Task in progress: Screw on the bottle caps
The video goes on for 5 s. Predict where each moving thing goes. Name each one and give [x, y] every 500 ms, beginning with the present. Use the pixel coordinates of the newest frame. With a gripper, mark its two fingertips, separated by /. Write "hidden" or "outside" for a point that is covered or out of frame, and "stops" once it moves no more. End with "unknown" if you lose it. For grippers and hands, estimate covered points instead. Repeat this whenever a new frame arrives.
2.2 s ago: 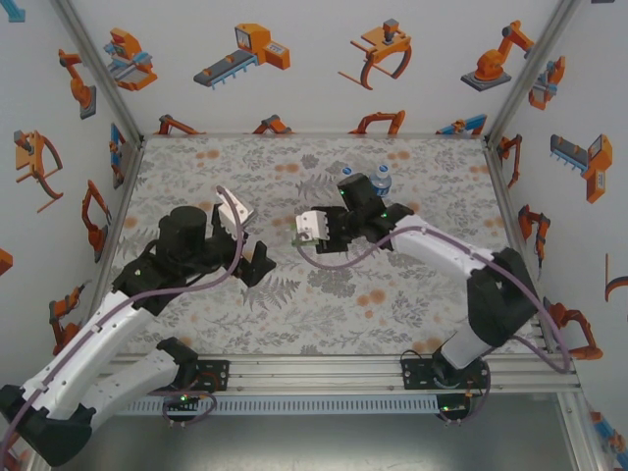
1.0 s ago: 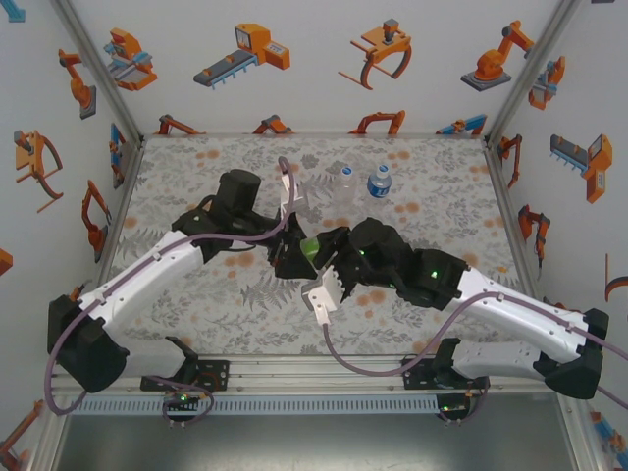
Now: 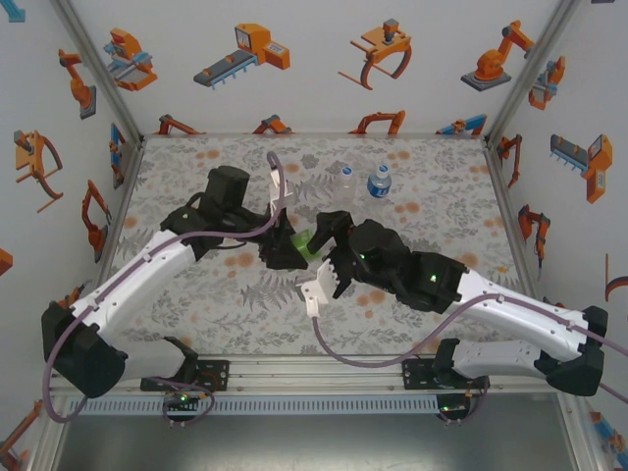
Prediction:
clear bottle with green label: [309, 243] [283, 225] [269, 214] [263, 210] [262, 211] [262, 213] [269, 215] stops
robot's left gripper: [310, 236]/[313, 250] [282, 218]/[293, 231] [260, 205]/[274, 216] [255, 204]/[270, 214] [253, 206]/[268, 217] [254, 209]/[268, 219] [261, 209]/[275, 219] [264, 210]/[278, 219] stops
robot's right gripper: [318, 260]/[307, 233] [317, 237]/[332, 205] [338, 232]/[355, 230] [344, 230]/[360, 230] [342, 228]/[355, 227] [342, 230]/[352, 229] [333, 264]/[343, 262] [334, 276]/[349, 273] stops

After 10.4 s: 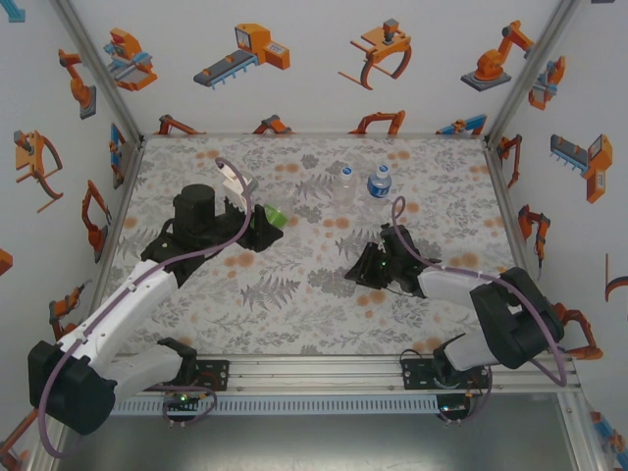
clear bottle with green label: [276, 214] [276, 214] [276, 214] [276, 214] [276, 214] [276, 214] [274, 213] [273, 213] [281, 225] [288, 237] [292, 249]
white bottle cap: hidden [334, 279] [334, 280] [334, 281] [334, 281] [334, 281] [334, 281] hidden hidden hidden [341, 241]
robot's left gripper: [268, 208]/[282, 217] [269, 208]/[282, 217] [268, 208]/[282, 216] [268, 208]/[282, 216] [268, 208]/[281, 216] [268, 208]/[281, 216] [267, 207]/[280, 216] [266, 207]/[279, 216] [265, 207]/[279, 216] [282, 225]/[289, 241] [292, 239]/[293, 263]
robot's right gripper: [353, 263]/[361, 268] [344, 264]/[347, 267] [349, 260]/[356, 265] [362, 257]/[372, 260] [348, 253]/[359, 251] [338, 276]/[351, 266] [335, 281]/[348, 271] [329, 274]/[339, 267] [331, 274]/[340, 268] [329, 238]/[339, 231] [336, 235]/[343, 222]

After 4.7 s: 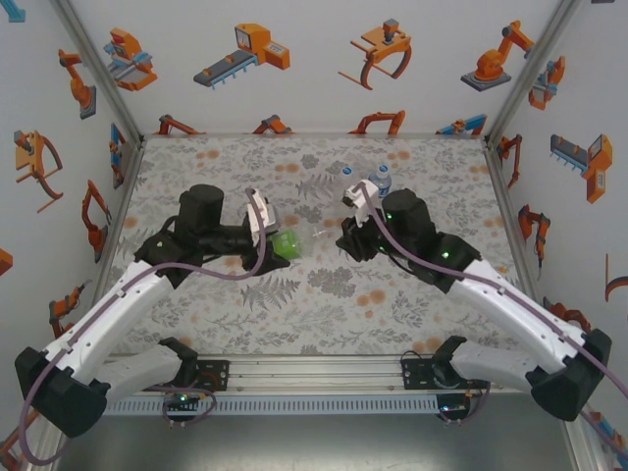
clear bottle with green label: [291, 242] [293, 253] [293, 257] [293, 258] [295, 260] [297, 255] [300, 246] [302, 242] [303, 247] [301, 257] [299, 262]
white bottle cap: hidden [339, 244] [332, 253] [330, 257] [329, 259] [328, 252] [328, 239] [328, 232] [331, 239] [332, 251] [332, 259]
robot's left gripper: [290, 233]/[294, 253] [292, 244]/[292, 268] [292, 249]/[291, 275] [293, 247]/[291, 274] [295, 249]/[292, 275] [296, 253]/[293, 278] [298, 237]/[299, 261] [301, 232]/[303, 255] [303, 237]/[304, 261] [301, 249]/[299, 273] [300, 252]/[297, 277]
robot's right gripper: [333, 229]/[342, 220] [333, 245]/[337, 230] [329, 259]/[328, 241] [330, 259]/[330, 241] [328, 262]/[328, 244] [327, 265]/[326, 248] [331, 221]/[337, 218] [340, 214]/[346, 222] [344, 200]/[358, 203] [333, 255]/[335, 228] [329, 268]/[327, 247]

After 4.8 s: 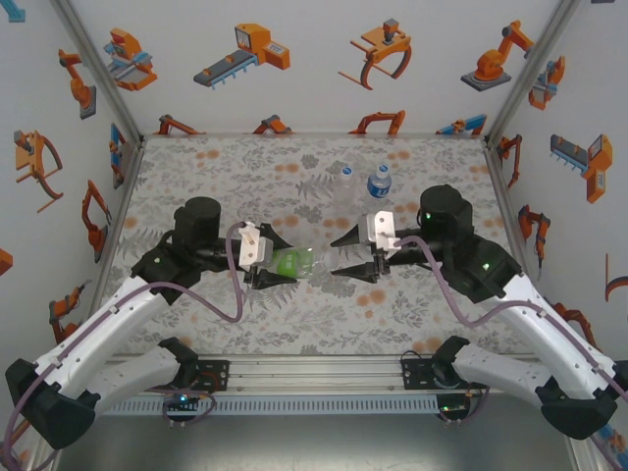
clear bottle with green label: [299, 262] [299, 262] [301, 255] [308, 240] [308, 247] [303, 259] [301, 263] [302, 259] [304, 248] [303, 240] [302, 233]
white bottle cap: [332, 259] [332, 259] [331, 250] [334, 233] [335, 240] [332, 256] [331, 261] [330, 256] [330, 240] hidden hidden
robot's left gripper: [300, 252]/[297, 277] [300, 252]/[297, 277] [302, 246]/[301, 270] [309, 232]/[310, 255] [310, 236]/[310, 259] [304, 250]/[301, 274] [302, 254]/[299, 278] [301, 252]/[298, 276] [304, 238]/[304, 261] [306, 231]/[308, 254] [306, 224]/[311, 245]
robot's right gripper: [331, 267]/[329, 243] [326, 267]/[325, 248] [329, 241]/[334, 230] [347, 215]/[353, 221] [345, 213]/[355, 209] [334, 265]/[334, 237] [329, 270]/[328, 249] [326, 260]/[328, 243] [335, 218]/[342, 217] [333, 209]/[342, 216] [333, 204]/[341, 212]

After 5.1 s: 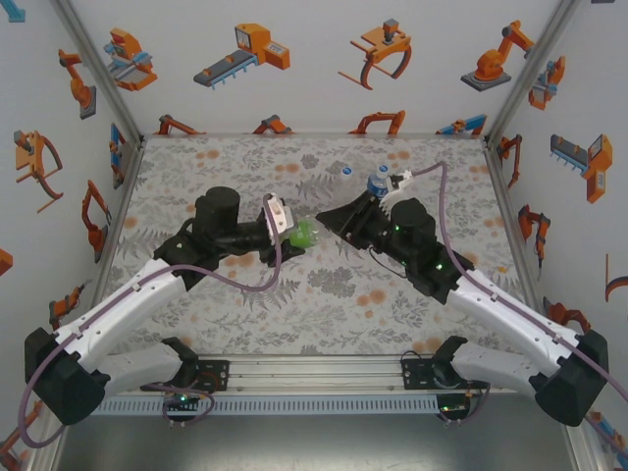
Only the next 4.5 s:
clear bottle with green label: [301, 232] [299, 229] [305, 207] [314, 199] stops
robot's left gripper: [305, 222]/[310, 244] [282, 208]/[298, 248] [240, 204]/[269, 230] [226, 211]/[258, 231] [226, 213]/[258, 232] [227, 212]/[260, 228] [211, 209]/[246, 216] [191, 214]/[225, 219] [181, 224]/[213, 223] [181, 222]/[213, 220]
robot's right gripper: [333, 202]/[340, 210] [318, 190]/[329, 194] [301, 171]/[313, 169] [305, 160]/[317, 158] [302, 162]/[318, 158] [304, 154]/[332, 147] [375, 169]/[413, 165] [430, 229]/[465, 234] [428, 223]/[460, 229] [426, 218]/[459, 223]

